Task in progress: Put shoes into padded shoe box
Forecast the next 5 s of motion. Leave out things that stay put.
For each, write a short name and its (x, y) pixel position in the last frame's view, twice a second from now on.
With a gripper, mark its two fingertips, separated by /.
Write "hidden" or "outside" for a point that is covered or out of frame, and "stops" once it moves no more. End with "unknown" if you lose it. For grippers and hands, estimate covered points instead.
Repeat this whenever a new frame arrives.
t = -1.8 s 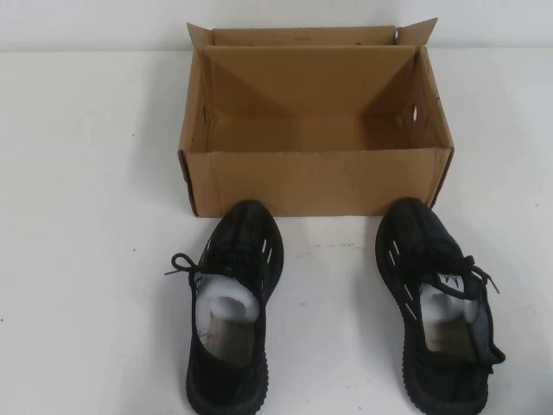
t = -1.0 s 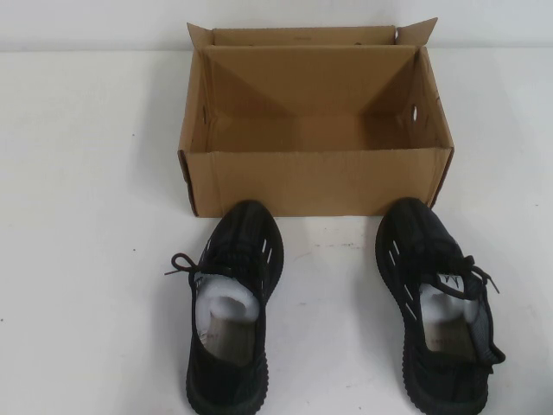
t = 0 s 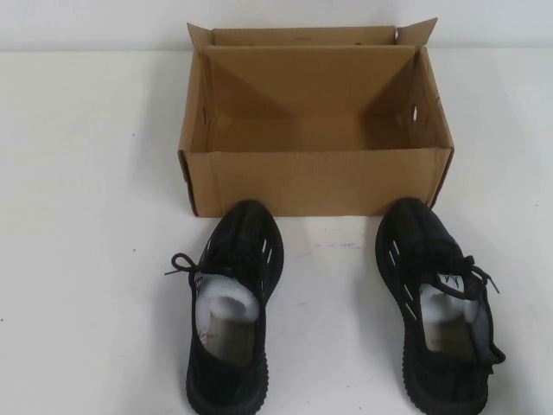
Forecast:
black sneaker: (436, 307) (436, 307) (436, 307) (436, 307) (438, 307) (439, 307) (439, 307) (439, 305) (436, 307) (426, 275) (365, 172)
robot's right gripper: outside outside outside (449, 315)/(457, 298) (436, 296)/(447, 262) (437, 288)/(449, 255) (442, 284)/(455, 248) (434, 282)/(443, 257) (439, 261)/(441, 259) (454, 258)/(457, 258) (392, 135)/(395, 136)

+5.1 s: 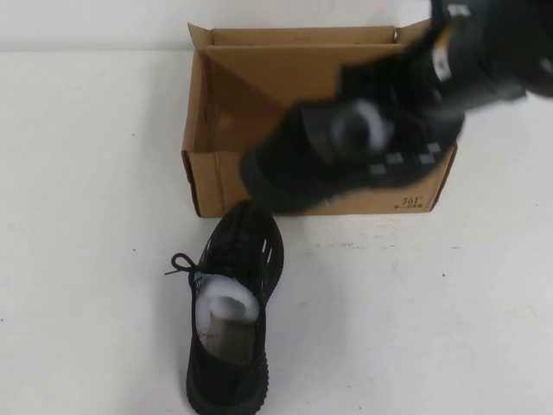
black sneaker: (351, 148) (329, 110) (314, 89) (310, 93) (323, 77) (326, 81) (325, 92) (312, 98) (315, 109) (325, 116) (310, 104)
robot's right gripper: (380, 107)/(383, 107) (337, 25)/(340, 25) (328, 52)/(330, 52) (325, 54)/(328, 55) (343, 41)/(346, 43) (347, 51)/(349, 52) (336, 65)/(338, 67) (322, 67)/(324, 68) (323, 85)/(325, 86) (332, 86)/(334, 87) (317, 75)/(319, 76)

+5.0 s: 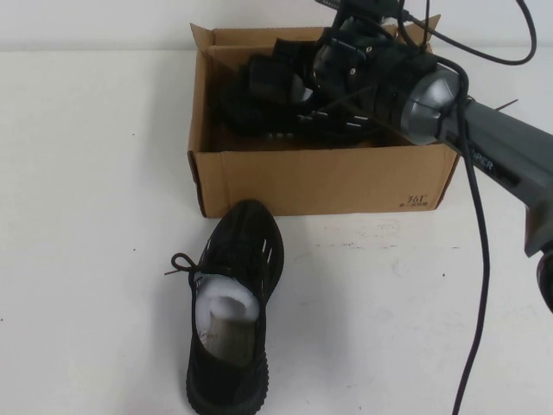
black sneaker: (310, 104) (318, 106) (321, 108) (321, 112) (321, 114) stops
robot's right gripper: (317, 75)/(319, 76) (322, 81)/(324, 82) (318, 80)/(320, 81) (315, 80)/(317, 80) (312, 78)/(314, 78) (312, 78)/(314, 78) (291, 75)/(325, 73) (330, 64)/(337, 63) (323, 66)/(323, 66) (310, 92)/(311, 92) (309, 93)/(310, 93)

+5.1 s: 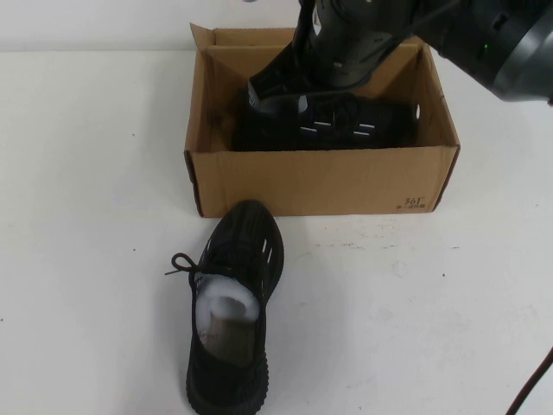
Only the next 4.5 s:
robot's right gripper: (309, 93)/(310, 93) (309, 93)/(310, 93) (313, 80)/(313, 80) (343, 20)/(344, 20) (356, 27)/(356, 27) (414, 74)/(414, 74) outside outside outside outside

